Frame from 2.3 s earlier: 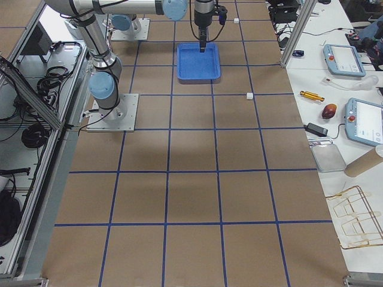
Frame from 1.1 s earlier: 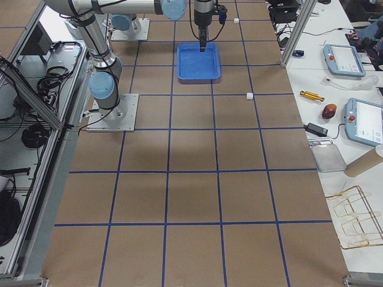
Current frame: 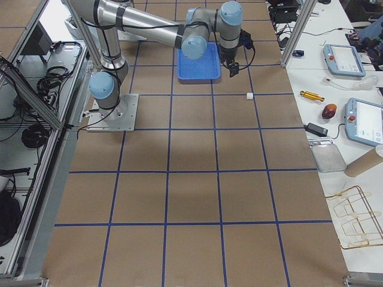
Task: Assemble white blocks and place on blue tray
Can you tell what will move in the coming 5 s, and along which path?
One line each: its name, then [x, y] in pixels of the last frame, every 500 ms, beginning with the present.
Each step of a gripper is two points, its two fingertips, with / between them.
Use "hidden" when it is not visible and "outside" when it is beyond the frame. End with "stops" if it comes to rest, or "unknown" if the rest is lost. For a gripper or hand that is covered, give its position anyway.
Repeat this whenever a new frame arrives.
robot's left gripper: outside [225, 2]/[226, 9] [233, 7]/[234, 14] [234, 14]/[236, 21] [235, 14]/[236, 21] [233, 17]/[234, 24] [235, 18]/[235, 25] [236, 20]/[237, 26] stops
robot's right gripper: [223, 63]/[231, 76] [233, 75]/[243, 88] [236, 84]/[249, 94] [239, 91]/[252, 101] [242, 92]/[256, 99] [245, 92]/[259, 98] [246, 92]/[261, 98] [243, 95]/[258, 99] stops

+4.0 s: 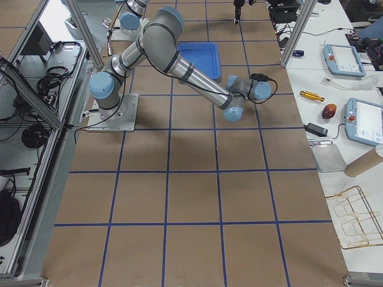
small white block: [236, 20] [235, 21] [234, 22] [233, 23] [223, 29] [214, 36] hidden hidden hidden hidden hidden
robot's left gripper: [236, 22]/[236, 25] [236, 22]/[236, 25] [236, 22]/[237, 24] [234, 24]/[234, 26] [222, 29]/[223, 32] [212, 38]/[212, 42] [202, 49]/[203, 53] [197, 58]/[198, 61] [195, 60]/[196, 63] [195, 59]/[196, 64] [198, 52]/[200, 59]
robot's right gripper: [244, 93]/[258, 97] [245, 95]/[260, 97] [243, 95]/[258, 97] [243, 96]/[254, 98] [245, 96]/[251, 97] [246, 90]/[252, 91] [242, 80]/[248, 80] [229, 74]/[235, 75] [217, 70]/[223, 71] [211, 69]/[217, 69] [207, 68]/[213, 68]

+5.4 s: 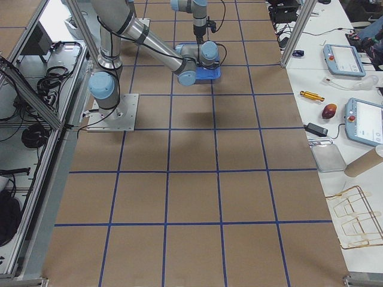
robot's left gripper: [199, 48]/[201, 55] [196, 50]/[197, 55] [196, 54]/[196, 55] [195, 58]/[195, 58] [194, 59]/[194, 59] stops
robot's right gripper: [203, 68]/[209, 68] [198, 66]/[204, 66] [196, 66]/[202, 66] [196, 67]/[202, 67] [195, 67]/[201, 67] [194, 67]/[200, 67] [194, 66]/[199, 66] [194, 66]/[199, 66] [193, 66]/[200, 66] [192, 66]/[201, 65] [194, 63]/[204, 63]

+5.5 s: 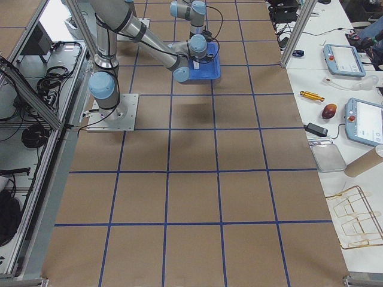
robot's left gripper: [193, 61]/[193, 61] [193, 61]/[193, 61] [193, 61]/[193, 61] [193, 61]/[193, 61] [194, 61]/[194, 61] [194, 61]/[194, 61] [194, 61]/[194, 61] [194, 60]/[194, 60] [200, 51]/[200, 51] [201, 32]/[201, 32] [200, 6]/[200, 7]
robot's right gripper: [196, 61]/[207, 61] [198, 61]/[208, 62] [196, 63]/[207, 65] [198, 65]/[208, 67] [205, 61]/[214, 66] [212, 60]/[219, 70] [213, 56]/[217, 69] [205, 57]/[209, 69] [199, 49]/[199, 62] [193, 43]/[190, 56] [193, 44]/[189, 56]

